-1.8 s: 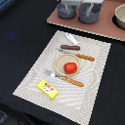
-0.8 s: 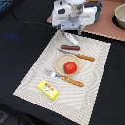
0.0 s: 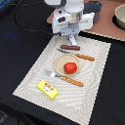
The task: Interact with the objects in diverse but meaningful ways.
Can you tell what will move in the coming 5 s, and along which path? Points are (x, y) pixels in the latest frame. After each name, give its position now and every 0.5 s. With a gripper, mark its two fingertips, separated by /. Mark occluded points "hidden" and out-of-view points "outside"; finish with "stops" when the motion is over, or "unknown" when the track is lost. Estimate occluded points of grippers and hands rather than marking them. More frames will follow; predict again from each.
small white toy bottle: (73, 40) (75, 38) (80, 24) (88, 4) hidden (92, 0) (90, 2) (88, 12) (88, 14) stops
gripper: (70, 37)/(74, 36) (72, 35)/(77, 34) (76, 21)/(82, 20) (84, 2)/outside outside outside outside (87, 3)/(91, 1) (88, 1)/outside outside outside

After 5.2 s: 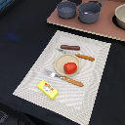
brown toy sausage: (70, 47) (70, 47) (70, 47) (70, 47) (70, 47) (70, 47) (70, 47) (71, 46) (73, 43) (79, 34) (84, 15)
gripper: outside outside (81, 14)/(86, 12) (78, 27)/(81, 24) (77, 35)/(78, 31) (76, 38)/(77, 34) (75, 42)/(77, 38) (74, 46)/(76, 42) (74, 47)/(75, 44) (84, 38)/(85, 34) (89, 17)/(90, 13)

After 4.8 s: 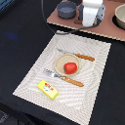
brown toy sausage: (85, 22) (83, 4) hidden hidden (65, 0) (66, 4) (67, 8) (67, 12) stops
gripper: (89, 25)/(90, 22) (88, 3)/outside outside outside outside (70, 1)/outside outside outside outside outside outside

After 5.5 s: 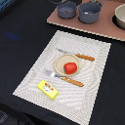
gripper: outside (96, 5)/(100, 2) (92, 12)/(96, 9) (91, 16)/(95, 13) (92, 15)/(96, 12) (93, 13)/(97, 10) (94, 10)/(95, 7) (94, 13)/(95, 9) (92, 16)/(93, 13) (91, 18)/(92, 15) (90, 20)/(91, 17)

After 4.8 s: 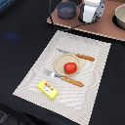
small white toy bottle: hidden hidden hidden hidden hidden hidden hidden hidden (64, 33) (59, 31) (52, 33)
large gray two-handled pot: (90, 12) (93, 13) (95, 14) (95, 13) (90, 15) (84, 18) (78, 23) (70, 29) (64, 32) (59, 30) (52, 32)
gripper: (90, 20)/(92, 16) (91, 20)/(92, 17) (91, 20)/(93, 17) (93, 16)/(94, 13) (85, 18)/(87, 15) (77, 21)/(79, 18) (70, 26)/(73, 23) (62, 34)/(65, 31) (56, 37)/(59, 34) (51, 33)/(54, 30) (43, 37)/(46, 34)

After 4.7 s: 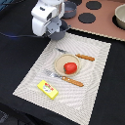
small white toy bottle: (56, 30) (50, 35) (49, 36) stops
large gray two-handled pot: (57, 29) (50, 34) (47, 34) stops
gripper: (48, 34)/(51, 31) (40, 39)/(44, 36) (41, 36)/(44, 33) (40, 19)/(44, 16) (51, 7)/(54, 5) (57, 2)/outside outside (58, 1)/outside (57, 4)/(62, 3) (57, 5)/(61, 5) (56, 6)/(61, 6)

